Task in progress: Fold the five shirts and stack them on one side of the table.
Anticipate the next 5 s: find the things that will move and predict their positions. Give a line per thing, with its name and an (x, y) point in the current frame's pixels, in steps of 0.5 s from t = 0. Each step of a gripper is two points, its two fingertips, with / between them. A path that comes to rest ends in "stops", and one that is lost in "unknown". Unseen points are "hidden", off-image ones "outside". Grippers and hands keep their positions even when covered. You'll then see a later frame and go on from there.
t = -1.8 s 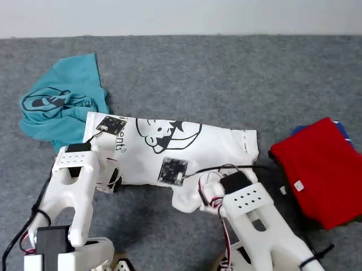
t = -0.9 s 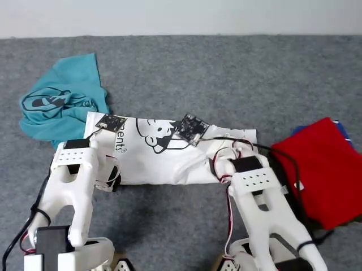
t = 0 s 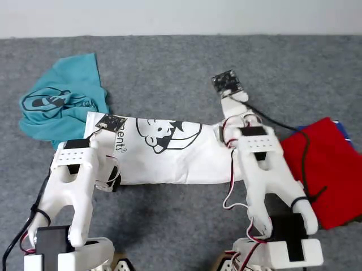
white printed T-shirt: (166, 151) (166, 151) (166, 151) (166, 151) (166, 151) (165, 150) (165, 150) (165, 151) (165, 151) (165, 151) (180, 151)
left gripper: (105, 182)/(114, 190) (65, 150)/(81, 154) (71, 158)/(87, 159) (77, 164)/(93, 163) (80, 157)/(90, 158) (80, 153)/(88, 153) (76, 159)/(93, 159) (68, 163)/(89, 161) (69, 163)/(88, 162) (80, 160)/(87, 160) (133, 148)/(137, 149)
right gripper: (226, 142)/(231, 141) (234, 147)/(239, 146) (234, 151)/(240, 149) (234, 154)/(240, 152) (234, 154)/(240, 152) (234, 154)/(240, 152) (234, 154)/(240, 152) (234, 154)/(240, 152) (234, 154)/(240, 152) (234, 154)/(240, 152) (258, 152)/(264, 151)

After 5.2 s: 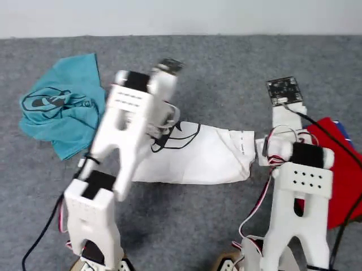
white printed T-shirt: (188, 151) (200, 151) (206, 152) (208, 153) (208, 154) (208, 154) (206, 154) (205, 154) (207, 154) (214, 158) (212, 159)
left gripper: (158, 142)/(162, 144) (213, 159)/(217, 161) (232, 154)/(237, 157) (240, 152)/(246, 155) (232, 134)/(240, 140) (201, 121)/(209, 126) (169, 124)/(175, 126) (167, 126)/(173, 128) (168, 118)/(174, 120) (161, 98)/(170, 101) (154, 113)/(166, 119)
right gripper: (270, 151)/(277, 151) (307, 158)/(313, 159) (311, 161)/(318, 162) (319, 163)/(325, 165) (320, 163)/(326, 165) (292, 158)/(299, 159) (234, 155)/(240, 153) (214, 168)/(219, 165) (219, 184)/(224, 181) (241, 186)/(246, 183) (241, 173)/(249, 170)

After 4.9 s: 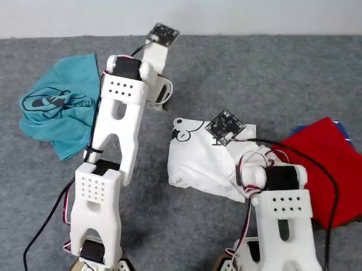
white printed T-shirt: (212, 159) (212, 159) (211, 158) (211, 154) (229, 124) (273, 115) (312, 131) (315, 131) (300, 106) (315, 111) (318, 138)
left gripper: (154, 105)/(166, 110) (143, 135)/(162, 144) (113, 121)/(134, 127) (114, 126)/(134, 132) (116, 150)/(135, 156) (118, 158)/(137, 163) stops
right gripper: (243, 178)/(249, 174) (236, 156)/(251, 153) (237, 147)/(254, 144) (238, 143)/(247, 141) (255, 107)/(260, 107) (295, 102)/(300, 104) (337, 118)/(342, 122) (343, 118)/(348, 122) (322, 89)/(328, 92) (331, 98)/(338, 101) (337, 125)/(343, 129)

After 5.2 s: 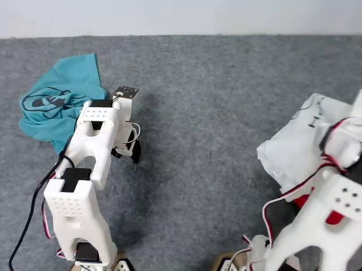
white printed T-shirt: (310, 150) (324, 169) (328, 171) (330, 172) (327, 176) (324, 181) stops
teal printed T-shirt: (68, 106) (68, 106) (68, 106) (68, 106) (68, 106) (68, 106) (68, 106) (69, 105) (82, 102) (99, 92) (148, 103)
left gripper: (118, 158)/(137, 163) (118, 158)/(137, 163) (118, 158)/(137, 163) (118, 158)/(137, 163) (118, 158)/(137, 163) (118, 158)/(137, 164) (100, 152)/(119, 156) (17, 129)/(34, 123) (66, 108)/(76, 106) (109, 79)/(116, 80) (152, 46)/(163, 50)
right gripper: (333, 134)/(338, 138) outside outside (347, 178)/(358, 186) (321, 187)/(332, 194) (301, 193)/(313, 199) (327, 182)/(339, 190) (336, 183)/(346, 191) (332, 183)/(342, 191) stops

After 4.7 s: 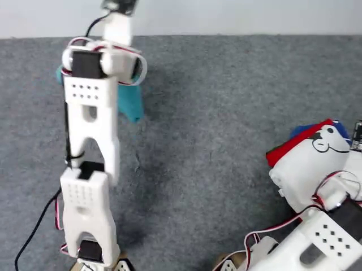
teal printed T-shirt: (107, 85) (174, 116) (178, 141) (286, 150) (195, 135) (179, 137) (176, 134) stops
left gripper: (123, 62)/(131, 64) (171, 35)/(184, 41) (194, 68)/(205, 73) (296, 95)/(325, 117) (188, 28)/(200, 36) (126, 77)/(132, 81) (117, 72)/(132, 80) (110, 20)/(135, 29) (38, 3)/(79, 2) (45, 3)/(84, 7) (45, 3)/(84, 7)
right gripper: (329, 182)/(340, 190) (329, 182)/(340, 190) (327, 183)/(338, 191) (323, 187)/(334, 194) (322, 187)/(333, 194) (322, 187)/(333, 194) (291, 184)/(304, 189) (209, 203)/(221, 191) (182, 192)/(195, 178) (174, 190)/(188, 178) (179, 185)/(186, 179)

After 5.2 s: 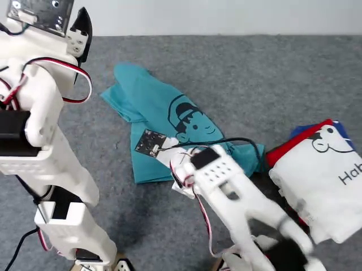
teal printed T-shirt: (176, 134) (179, 128) (186, 124) stops
left gripper: (45, 3)/(84, 7) (45, 3)/(84, 7) (74, 37)/(105, 38) (114, 150)/(130, 160) (134, 174)/(145, 184) (137, 182)/(145, 189) (129, 176)/(134, 180) (90, 155)/(97, 157) (54, 140)/(63, 141) (34, 151)/(43, 151) (15, 163)/(24, 161)
right gripper: (182, 183)/(186, 179) (215, 138)/(221, 135) (223, 81)/(228, 78) (230, 81)/(240, 78) (238, 78)/(253, 76) (240, 73)/(255, 71) (235, 76)/(250, 73) (209, 89)/(224, 85) (183, 108)/(197, 102) (157, 144)/(171, 141) (131, 181)/(145, 179)

